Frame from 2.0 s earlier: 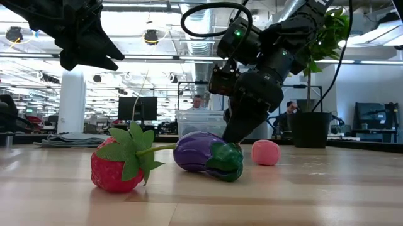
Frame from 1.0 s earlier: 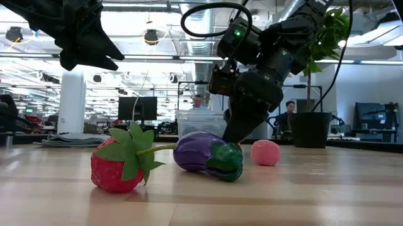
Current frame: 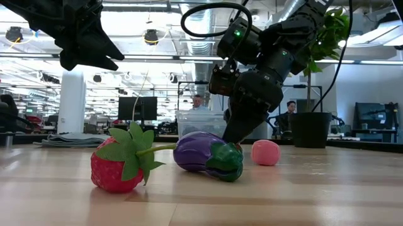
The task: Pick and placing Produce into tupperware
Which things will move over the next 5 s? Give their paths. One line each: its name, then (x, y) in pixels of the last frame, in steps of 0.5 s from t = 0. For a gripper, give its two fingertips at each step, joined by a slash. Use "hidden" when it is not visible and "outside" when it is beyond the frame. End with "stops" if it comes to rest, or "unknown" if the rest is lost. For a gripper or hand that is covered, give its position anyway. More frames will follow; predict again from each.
red toy strawberry: (232, 150) (233, 149) (234, 146) (231, 140) (219, 126) (212, 98) (213, 63) (219, 74) (222, 77) (223, 80) (225, 86)
robot's right gripper: (226, 156)/(224, 158) (225, 155)/(224, 158) (225, 146)/(224, 149) (221, 140)/(221, 146) (211, 128)/(211, 137) (197, 79)/(197, 92) (205, 56)/(207, 66) (213, 70)/(217, 78) (215, 73)/(219, 80) (215, 74)/(219, 81) (218, 83)/(222, 90)

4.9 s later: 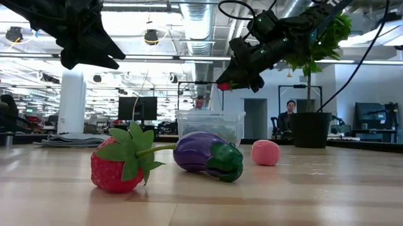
robot's right gripper: (217, 82)/(221, 88) (216, 83)/(220, 89) (205, 103)/(212, 108) (203, 99)/(210, 105) (218, 76)/(223, 82) (248, 70)/(247, 79) (284, 87)/(273, 100) (280, 114)/(269, 127) (269, 127)/(264, 136) (270, 127)/(264, 136) (269, 139)/(262, 144)

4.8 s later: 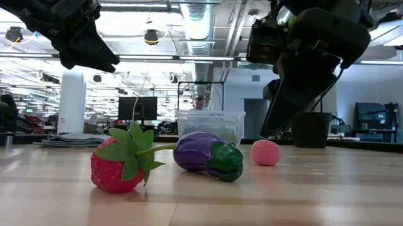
pink toy peach: (265, 153) (259, 152) (259, 152) (258, 152) (252, 152) (250, 152) (252, 152) (247, 134) (230, 100) (223, 83) (222, 85)
robot's right gripper: (268, 127)/(262, 135) (269, 150)/(261, 155) (263, 146)/(256, 152) (255, 144)/(251, 150) (251, 164)/(247, 165) (252, 171)/(248, 170) (251, 169)/(249, 168) (240, 142)/(240, 145) (220, 97)/(223, 103) (217, 84)/(222, 88) (218, 88)/(224, 92)

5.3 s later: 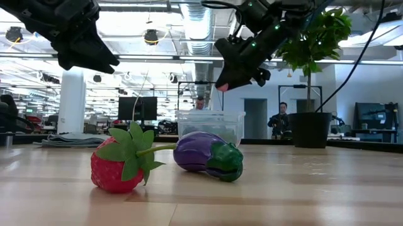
pink toy peach: (222, 85) (221, 92) (219, 100) (218, 105) (217, 115) (212, 125) (207, 130) stops
robot's left gripper: (115, 71)/(118, 64) (115, 70)/(119, 63) (114, 71)/(119, 64) (115, 71)/(119, 64) (115, 71)/(119, 64) (115, 71)/(119, 64) (124, 62)/(125, 53) (140, 82)/(133, 70) (158, 45)/(151, 28) (170, 62)/(150, 51) (197, 100)/(173, 98)
robot's right gripper: (217, 86)/(223, 90) (215, 92)/(221, 95) (208, 101)/(214, 104) (212, 106)/(219, 108) (211, 106)/(219, 110) (210, 106)/(220, 110) (206, 67)/(214, 80) (234, 33)/(239, 55) (307, 41)/(301, 59) (382, 45)/(370, 71) outside

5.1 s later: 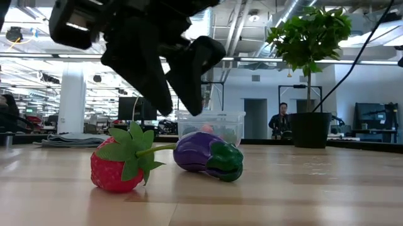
purple toy eggplant: (208, 156) (208, 156) (208, 156) (208, 156) (211, 156) (213, 154) (230, 137) (249, 106) (268, 74) (273, 50) (255, 53)
robot's left gripper: (198, 110)/(172, 109) (211, 110)/(188, 109) (224, 128)/(200, 129) (216, 141)/(189, 143) (215, 163)/(189, 167) (212, 163)/(191, 167) (223, 148)/(209, 149) (262, 107)/(257, 101) (276, 87)/(274, 79) (267, 56)/(267, 49) (253, 61)/(254, 55)
robot's right gripper: outside outside/(401, 70) outside/(402, 70) outside outside outside outside outside outside outside outside

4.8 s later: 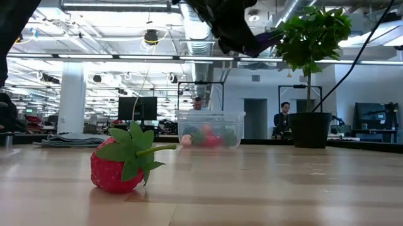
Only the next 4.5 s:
purple toy eggplant: (263, 42) (244, 70) (231, 87) (218, 103) (219, 117) (224, 130) stops
robot's left gripper: (258, 55)/(259, 48) (239, 80)/(240, 76) (219, 109)/(220, 107) (211, 115)/(212, 112) (210, 115)/(211, 113) (208, 116)/(210, 114) (205, 117)/(208, 114) (193, 81)/(192, 76) (183, 52)/(179, 43) (168, 23)/(160, 11)
robot's right gripper: outside outside outside outside outside outside outside (399, 49)/(401, 75) (388, 46)/(390, 71) (390, 42)/(388, 68)

